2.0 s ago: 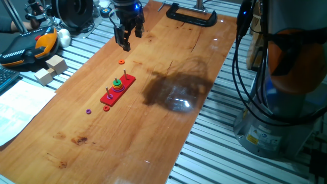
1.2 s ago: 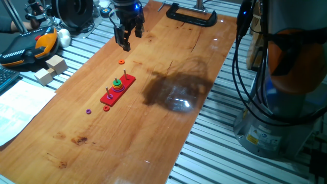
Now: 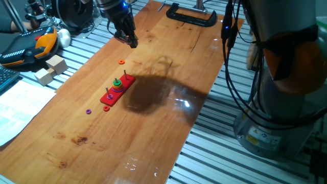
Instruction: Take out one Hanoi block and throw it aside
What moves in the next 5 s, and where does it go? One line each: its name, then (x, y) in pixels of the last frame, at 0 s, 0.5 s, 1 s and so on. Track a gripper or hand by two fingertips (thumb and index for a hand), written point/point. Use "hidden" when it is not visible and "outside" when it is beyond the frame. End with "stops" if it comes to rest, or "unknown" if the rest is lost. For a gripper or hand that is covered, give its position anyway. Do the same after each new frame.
human hand: (35, 20)/(39, 18) (35, 20)/(39, 18) (34, 19)/(39, 18) (30, 15)/(36, 14) (21, 3)/(26, 1) outside outside outside (18, 5)/(22, 3) (18, 7)/(22, 5) (19, 9)/(24, 7)
gripper: (134, 46)/(135, 44) (135, 45)/(135, 45) (135, 45)/(135, 45) (135, 45)/(135, 45) (135, 46)/(135, 46) (135, 46)/(135, 46) (135, 45)/(135, 45) (126, 53)/(129, 48) (118, 64)/(124, 57) (115, 68)/(122, 62) (114, 74)/(122, 67)

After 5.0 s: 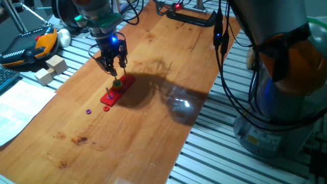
gripper: (114, 74)/(122, 67) (116, 73)/(123, 65) (116, 73)/(122, 65) (113, 75)/(119, 68) (110, 80)/(117, 71) (112, 83)/(118, 75) (112, 85)/(118, 76) (112, 85)/(119, 76) stops

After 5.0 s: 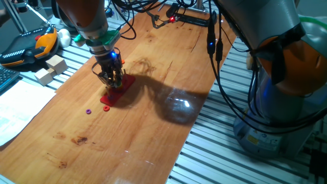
green ring: (117, 82) (117, 82) (117, 82) (117, 82) (117, 82) (116, 82) (114, 78) (116, 75) (121, 72) (123, 82) (126, 93)
human hand: (20, 8)/(25, 6) (20, 8)/(25, 6) (20, 8)/(25, 6) (20, 7)/(25, 5) (20, 7)/(25, 5) (19, 6)/(25, 4) (18, 4)/(23, 2) (17, 2)/(22, 1) stops
gripper: (114, 85)/(119, 79) (114, 85)/(118, 79) (114, 85)/(118, 79) (114, 85)/(118, 79) (114, 84)/(117, 79) (113, 83)/(117, 78) (112, 80)/(116, 74) (113, 76)/(117, 70) (120, 73)/(124, 67) (122, 71)/(126, 64) (122, 70)/(127, 63)

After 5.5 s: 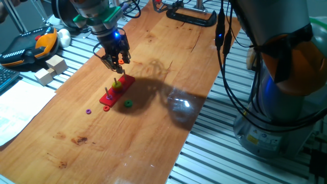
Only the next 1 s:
gripper: (120, 71)/(127, 63) (121, 70)/(125, 64) (123, 62)/(124, 62)

